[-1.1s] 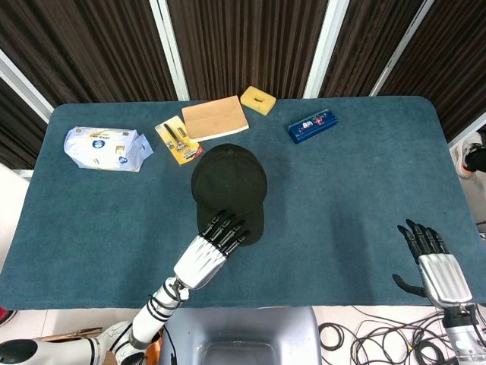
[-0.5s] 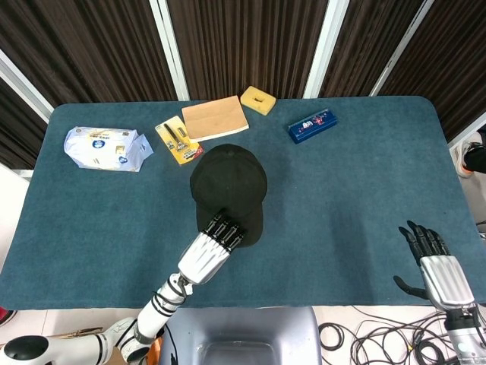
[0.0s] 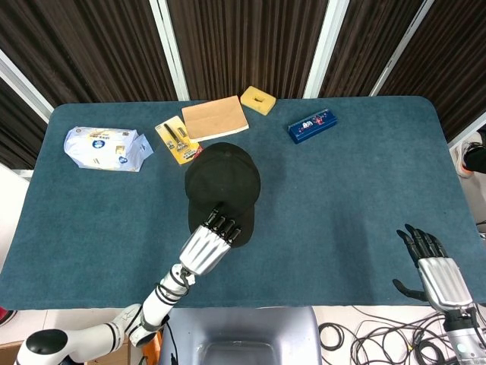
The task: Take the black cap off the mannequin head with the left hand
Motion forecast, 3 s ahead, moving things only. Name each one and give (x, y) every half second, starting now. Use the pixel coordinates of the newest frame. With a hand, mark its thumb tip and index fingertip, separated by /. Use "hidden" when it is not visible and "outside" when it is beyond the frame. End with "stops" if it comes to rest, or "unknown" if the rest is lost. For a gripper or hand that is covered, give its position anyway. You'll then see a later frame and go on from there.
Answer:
black cap: (222, 194) (230, 194) (228, 181) (197, 151) (131, 165) (136, 200) (136, 215)
left robot hand: (232, 236)/(240, 228) (235, 236)/(243, 231) (227, 218)/(235, 213) (198, 194)/(206, 190) (137, 200)/(144, 195) (140, 225)/(146, 220) (154, 238)/(163, 224)
right robot hand: (393, 281)/(397, 230) (393, 281)/(396, 232) (394, 284)/(396, 234) (395, 284)/(397, 235) (393, 287)/(394, 237) stops

